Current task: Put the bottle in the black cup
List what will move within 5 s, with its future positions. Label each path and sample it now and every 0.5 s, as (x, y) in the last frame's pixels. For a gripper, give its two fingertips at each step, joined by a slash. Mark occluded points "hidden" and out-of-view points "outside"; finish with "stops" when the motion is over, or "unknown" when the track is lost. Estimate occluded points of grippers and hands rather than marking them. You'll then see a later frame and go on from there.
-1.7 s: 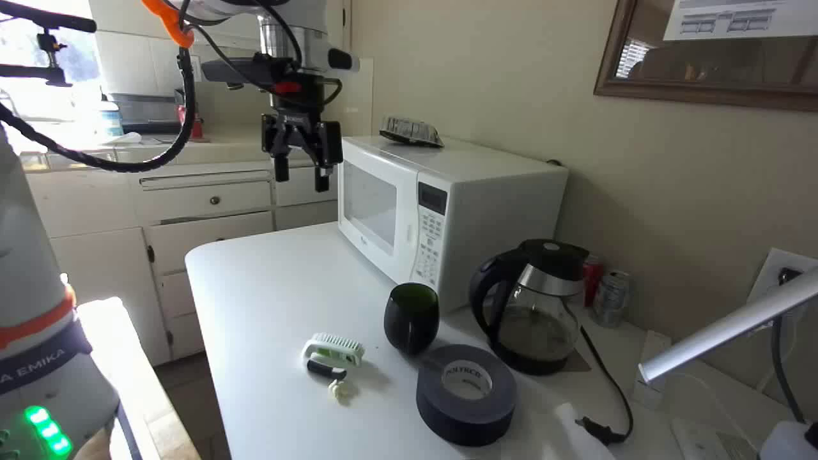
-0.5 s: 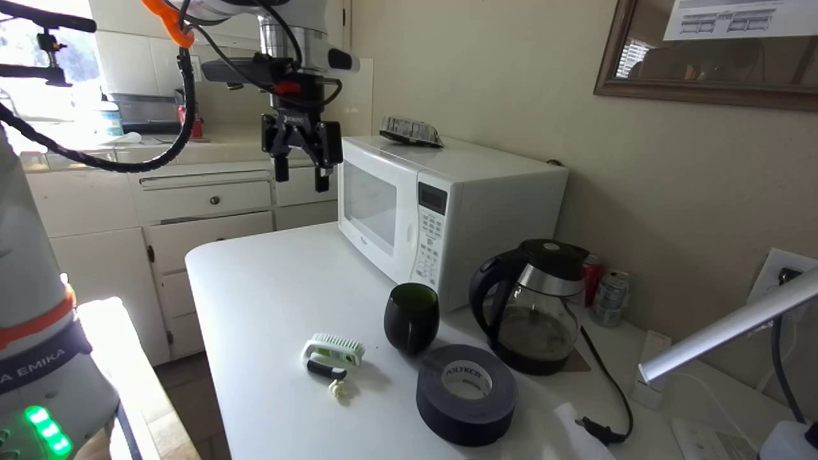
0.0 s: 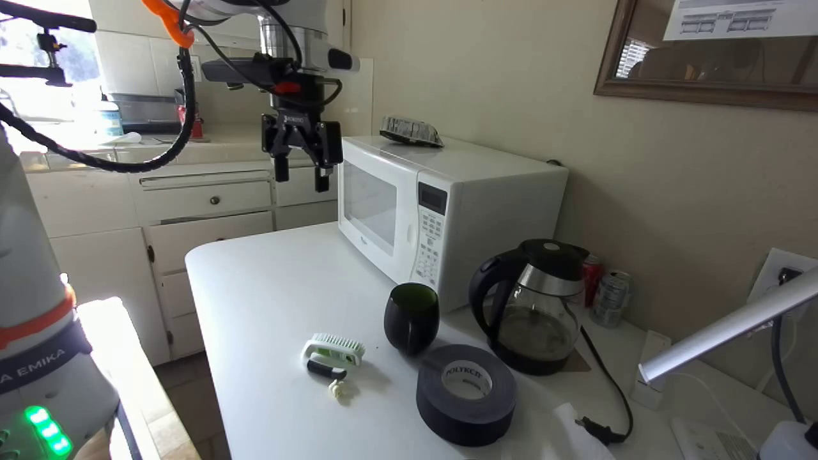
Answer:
gripper: (323, 191)/(285, 183) (323, 191)/(285, 183) (330, 185)/(294, 176) (403, 147)/(372, 135) (479, 174)/(453, 153) (495, 182)/(470, 159) (593, 207)/(556, 179) (712, 258)/(641, 223) (751, 273)/(664, 236) outside/(742, 335) outside/(770, 354)

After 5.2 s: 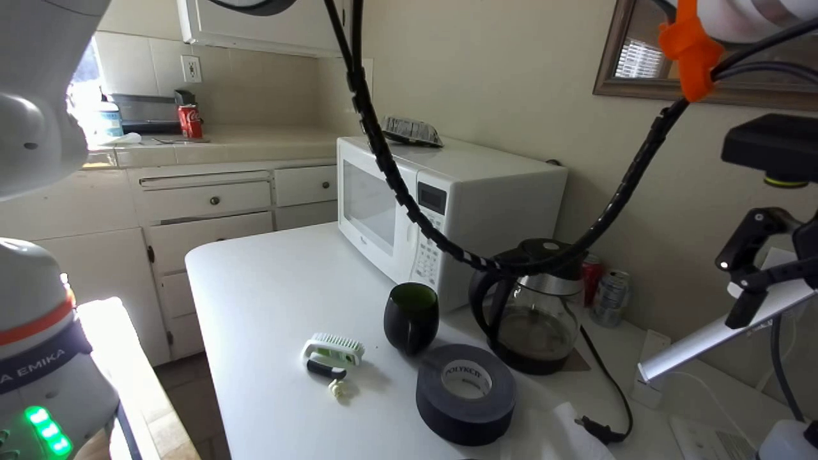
white dish soap bottle with blue label: (789, 445) (789, 445) (789, 445) (789, 445) (789, 445) (789, 445) (789, 445) (788, 445) (785, 443) (779, 439) (741, 438)
gripper: outside/(746, 334) outside/(769, 349) outside/(805, 350) outside/(785, 354) outside/(778, 368) outside/(796, 390) outside/(805, 413) outside/(804, 418) outside outside/(816, 415) outside/(785, 406)

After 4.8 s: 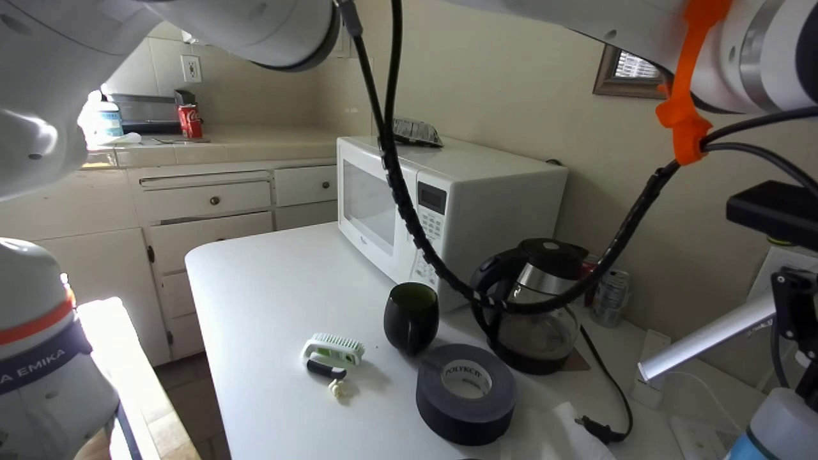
white dish soap bottle with blue label: (775, 434) (690, 444) (608, 426) (532, 405) (513, 383) (457, 309) (434, 265) (426, 260) (423, 256) stops
gripper: outside (752, 439)/(712, 408) (665, 393)/(629, 372) (570, 341)/(541, 328) (548, 325)/(522, 313) (476, 248)/(455, 243) (453, 212)/(433, 209) (436, 205)/(418, 202) (430, 196)/(414, 193) (434, 203)/(418, 200) (433, 213)/(417, 209)

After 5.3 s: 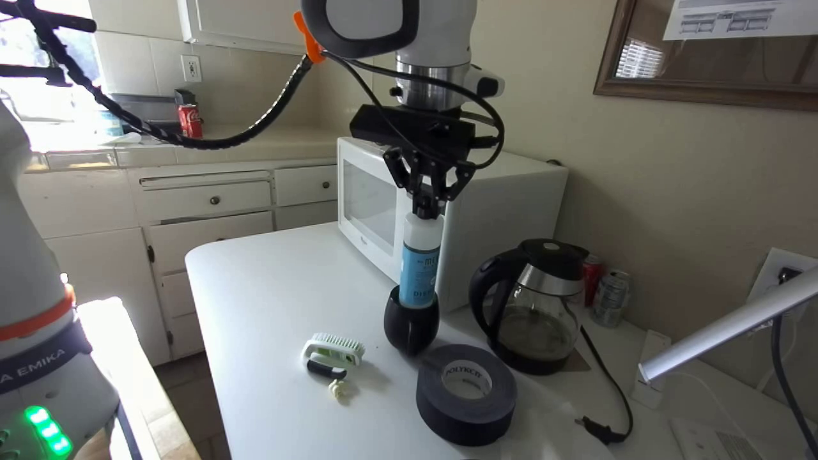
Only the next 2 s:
white dish soap bottle with blue label: (419, 258) (418, 276) (417, 294) stops
gripper: (435, 216)/(419, 212) (431, 236)/(415, 232) (429, 252)/(407, 247) (442, 240)/(395, 230) (409, 238)/(360, 228)

